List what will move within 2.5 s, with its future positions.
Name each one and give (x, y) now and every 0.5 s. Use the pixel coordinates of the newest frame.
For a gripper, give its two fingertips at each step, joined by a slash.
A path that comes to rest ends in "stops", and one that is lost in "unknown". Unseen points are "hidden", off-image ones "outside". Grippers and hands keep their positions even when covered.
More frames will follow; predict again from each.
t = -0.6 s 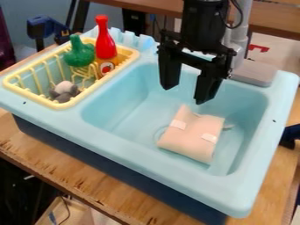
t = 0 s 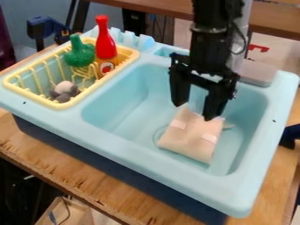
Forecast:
folded beige cloth: (193, 134) (193, 134) (191, 136) (187, 143) (181, 153) (181, 154)
black robot gripper: (180, 105)/(210, 119) (183, 122)/(212, 136) (181, 129)/(211, 143) (176, 136)/(207, 152) (169, 147)/(201, 163) (178, 118)/(211, 134)

